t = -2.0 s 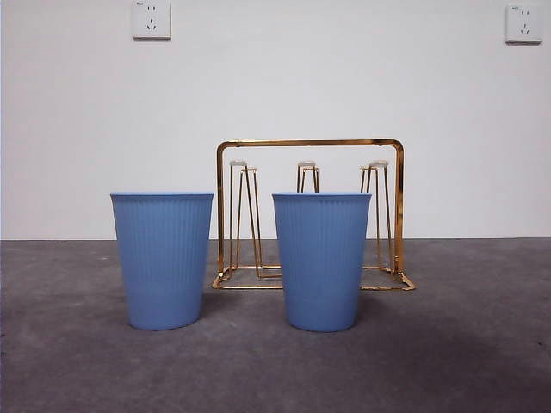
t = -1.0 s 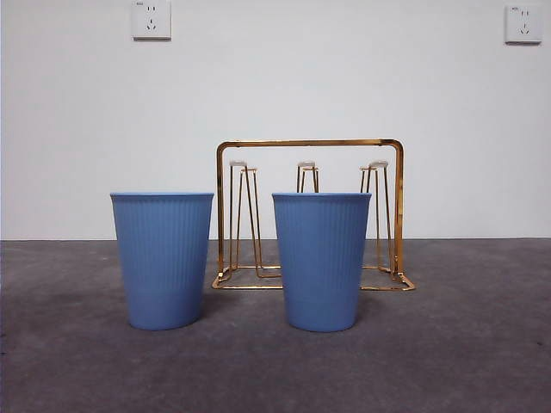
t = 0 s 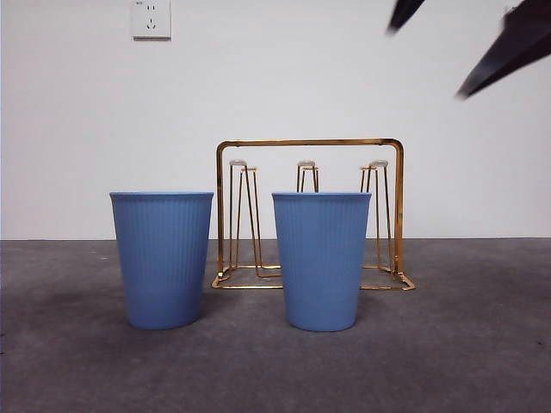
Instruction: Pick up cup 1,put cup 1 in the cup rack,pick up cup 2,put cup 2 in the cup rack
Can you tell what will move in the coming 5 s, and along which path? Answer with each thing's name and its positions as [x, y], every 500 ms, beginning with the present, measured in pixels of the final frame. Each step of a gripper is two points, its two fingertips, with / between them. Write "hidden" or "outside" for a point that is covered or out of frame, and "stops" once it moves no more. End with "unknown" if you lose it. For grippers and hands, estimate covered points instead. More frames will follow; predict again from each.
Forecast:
right gripper: [390, 32]/[459, 96] [329, 194]/[385, 208] [361, 225]/[368, 231] outside outside outside outside outside outside outside outside

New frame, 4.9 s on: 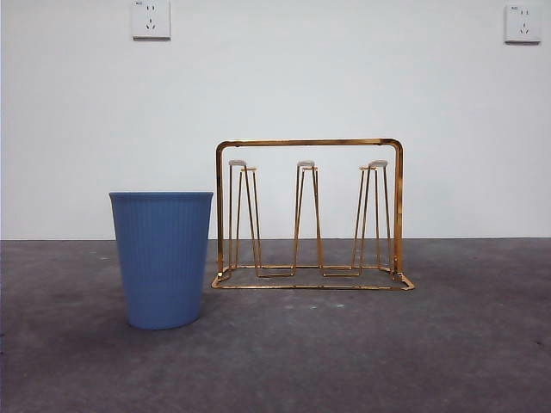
blue ribbed cup: hidden hidden [379, 12] [388, 69] [385, 135] [377, 187] [375, 208] [382, 209] [381, 209] [376, 209] [375, 209]
right gripper: outside outside outside outside outside outside outside outside outside [188, 134]/[255, 169] [190, 191]/[234, 213]
left gripper: outside outside outside [358, 78]/[416, 70] [352, 113]/[408, 107] [344, 164]/[400, 161] [342, 211]/[411, 208] [357, 276]/[444, 270] [348, 34]/[439, 0] outside outside

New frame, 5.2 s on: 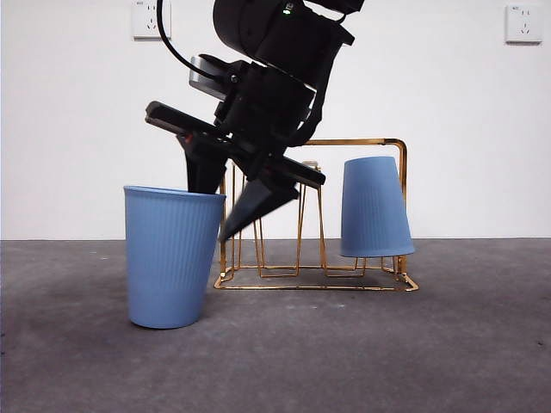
blue ribbed cup: [170, 255] [223, 99] hidden hidden hidden hidden hidden hidden hidden hidden hidden

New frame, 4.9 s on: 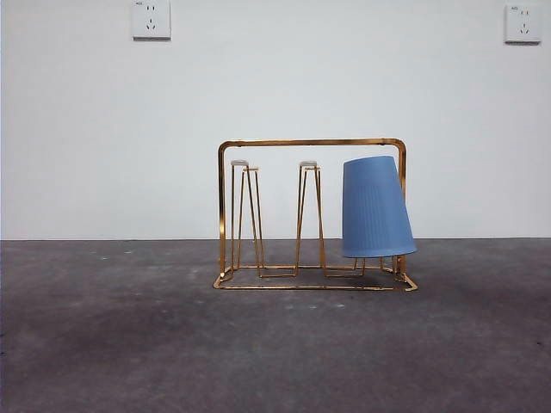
blue ribbed cup: hidden hidden [201, 2] [230, 42] [224, 81] [235, 146] [241, 206] [238, 205] stops
left gripper: outside outside outside [194, 16]/[260, 7] [192, 62]/[254, 57] [206, 128]/[265, 126] [214, 190]/[271, 190] [203, 255]/[274, 257] [179, 284]/[261, 281] [170, 118]/[254, 45] outside

